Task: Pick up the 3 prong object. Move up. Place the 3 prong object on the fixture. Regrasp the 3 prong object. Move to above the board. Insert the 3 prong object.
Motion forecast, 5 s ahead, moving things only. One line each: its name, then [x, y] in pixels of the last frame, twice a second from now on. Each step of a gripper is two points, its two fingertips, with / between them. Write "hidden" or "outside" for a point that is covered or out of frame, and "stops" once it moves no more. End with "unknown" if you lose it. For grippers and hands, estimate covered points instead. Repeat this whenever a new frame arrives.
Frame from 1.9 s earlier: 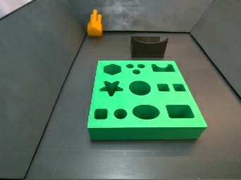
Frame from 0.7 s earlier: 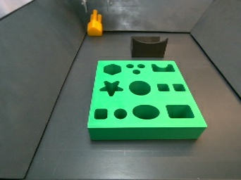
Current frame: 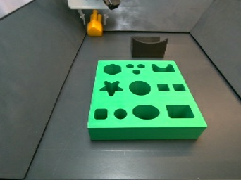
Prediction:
orange three-prong object: [95, 24] [98, 25] [104, 27] [110, 30] [112, 31] [111, 31] [110, 31] [110, 29] [110, 21] [109, 13] [108, 0]
gripper: [104, 24]/[87, 24] [110, 28]/[92, 28] [117, 33]/[100, 32] [124, 36]/[106, 35] [122, 38]/[104, 37] [115, 38]/[107, 38] [115, 39]/[107, 39] [115, 39]/[106, 38] [115, 28]/[106, 28] [115, 18]/[106, 18] [115, 1]/[105, 1]

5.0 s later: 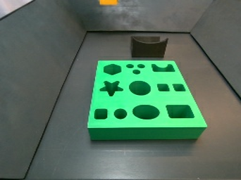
orange three-prong object: [108, 0] [117, 1] [126, 2] [136, 2] [145, 1] [154, 2] [152, 3] [151, 16] [150, 33] [150, 36] [150, 36]
gripper: [115, 1]/[105, 1] outside [133, 5]/[121, 5] [143, 8]/[130, 9] [152, 7]/[139, 8] [160, 5]/[148, 6] [160, 5]/[148, 5] [157, 21]/[146, 21] [156, 40]/[146, 40] [156, 41]/[146, 41] [164, 36]/[141, 36]

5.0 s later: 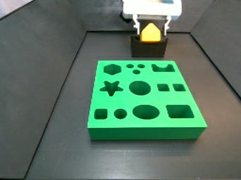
gripper: [164, 36]/[141, 36] [168, 18]/[143, 17] [173, 3]/outside [173, 2]/outside [171, 2]/outside outside outside outside outside [163, 9]/[138, 8] [160, 26]/[137, 26]

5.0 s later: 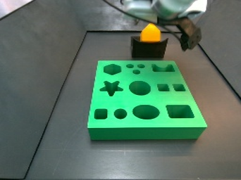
orange three-prong object: [150, 36] [150, 36] [150, 36] [152, 27] [157, 12] hidden hidden hidden hidden hidden hidden
gripper: [160, 26]/[137, 26] [158, 38]/[137, 38] [159, 40]/[137, 40] [156, 32]/[146, 33] [162, 16]/[151, 16] outside outside outside outside outside outside

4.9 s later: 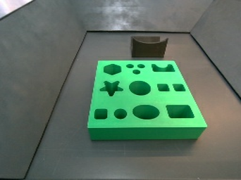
orange three-prong object: hidden hidden hidden [122, 2] [129, 22] [125, 34] [130, 38] [139, 40] [140, 43] [138, 46] [136, 49]
gripper: outside outside outside outside [141, 26]/[123, 23] [135, 37]/[118, 33] [137, 42]/[122, 37] [146, 42]/[134, 37] [146, 49]/[135, 43] [143, 52]/[135, 45] [141, 53]/[133, 47]

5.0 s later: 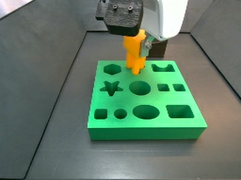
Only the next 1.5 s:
orange three-prong object: [136, 49] [139, 48] [136, 50] [133, 63]
green board with shaped holes: [144, 98] [144, 98] [143, 100] [142, 103]
gripper: [141, 53]/[133, 47] [142, 52]/[135, 45] [141, 55]/[133, 48] [138, 66]/[130, 60]

